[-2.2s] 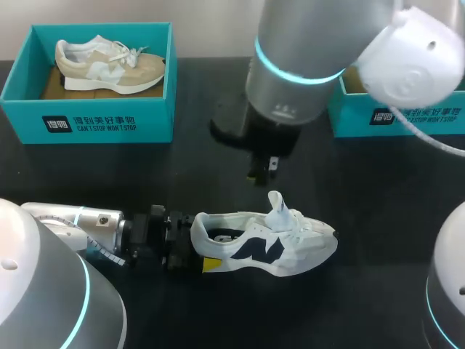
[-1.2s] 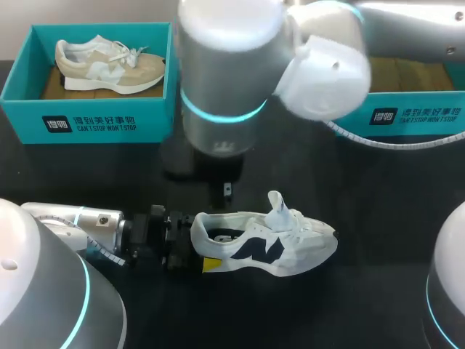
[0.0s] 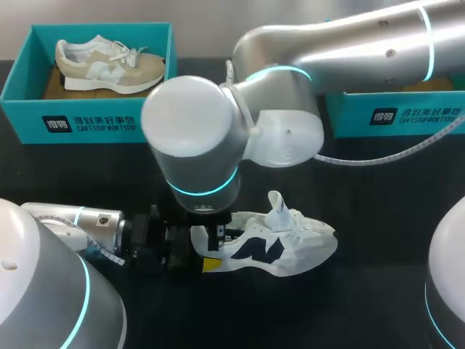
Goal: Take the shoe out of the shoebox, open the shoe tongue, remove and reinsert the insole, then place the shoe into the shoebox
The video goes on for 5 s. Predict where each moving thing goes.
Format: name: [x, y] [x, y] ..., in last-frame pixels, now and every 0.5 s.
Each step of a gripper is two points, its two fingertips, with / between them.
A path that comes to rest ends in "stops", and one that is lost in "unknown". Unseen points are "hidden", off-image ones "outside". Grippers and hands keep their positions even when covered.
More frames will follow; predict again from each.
robot's right gripper: [219, 234]/[219, 234] [229, 233]/[229, 233] [233, 236]/[233, 236] [243, 236]/[243, 236] [254, 236]/[254, 236] [260, 238]/[260, 231] [260, 248]/[261, 233] [258, 256]/[259, 244] [259, 253]/[259, 251] [261, 255]/[261, 254] [268, 253]/[268, 252]

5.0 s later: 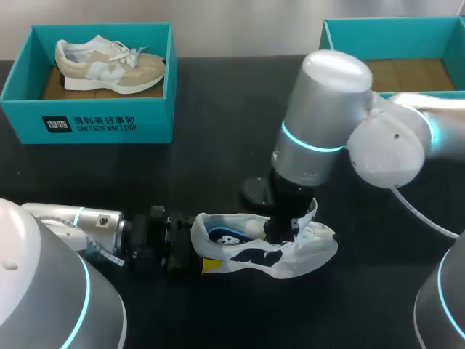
black insole with white logo: [263, 244] [264, 241] [265, 238] [261, 238] [254, 237] [248, 237] stops
robot's right gripper: [268, 253]/[268, 252] [268, 243]/[268, 242] [271, 236]/[271, 236] [261, 232]/[261, 232] [250, 232]/[250, 232] [239, 233]/[234, 228] [251, 240]/[232, 216] [250, 234]/[234, 209] [241, 228]/[228, 206] [228, 236]/[224, 212] [224, 243]/[223, 216]

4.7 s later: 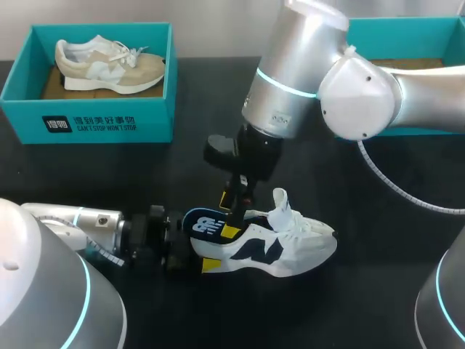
black insole with white logo: [248, 233] [248, 233] [248, 233] [248, 233] [249, 234] [249, 234] [249, 235] [246, 233] [243, 231] [231, 219] [219, 206]
robot's right gripper: [227, 240]/[225, 214] [224, 246]/[223, 218] [222, 254]/[220, 226] [227, 256]/[225, 231] [231, 255]/[230, 234] [230, 247]/[229, 235] [227, 241]/[227, 239] [222, 240]/[221, 236] [222, 240]/[222, 238] [213, 228]/[212, 227] [196, 206]/[196, 205]

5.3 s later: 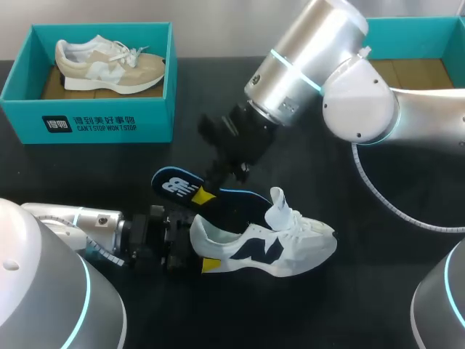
black insole with white logo: [217, 202] [203, 171] [218, 144] [233, 117] [250, 95] [275, 91] [301, 87] [322, 106] [335, 127] [346, 144] [352, 151]
robot's right gripper: [196, 206]/[196, 204] [182, 172]/[182, 171] [199, 141]/[199, 140] [201, 123]/[201, 122] [239, 75]/[239, 75] [257, 83]/[257, 83] [287, 74]/[286, 74] [315, 100]/[315, 99] [319, 115]/[319, 114] [333, 135]/[333, 134] [339, 140]/[338, 139]

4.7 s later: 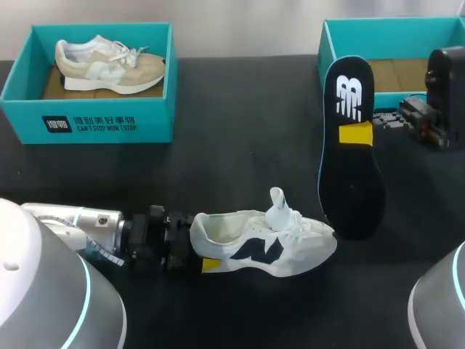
robot's left gripper: [220, 234]/[219, 265] [220, 234]/[218, 267] [210, 236]/[208, 269] [197, 240]/[196, 273] [190, 239]/[188, 271] [190, 239]/[189, 270] [187, 237]/[188, 272] [188, 229]/[188, 265] [192, 211]/[192, 248] [202, 196]/[203, 233] [218, 192]/[220, 229]

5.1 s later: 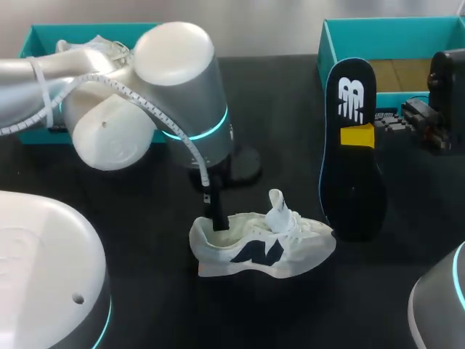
white sneaker with dark logo: [262, 244] [262, 244] [262, 243] [261, 242] [247, 239] [231, 237] [218, 241] [216, 246] [222, 252] [228, 257] [231, 257]
robot's left gripper: [221, 194]/[223, 231] [230, 208]/[232, 241] [238, 221]/[239, 237] [244, 227]/[244, 229] [234, 217]/[233, 219] [226, 210]/[225, 212] [225, 212]/[223, 214] [218, 217]/[216, 218] [232, 228]/[229, 229] [240, 236]/[237, 236] [245, 237]/[242, 237]

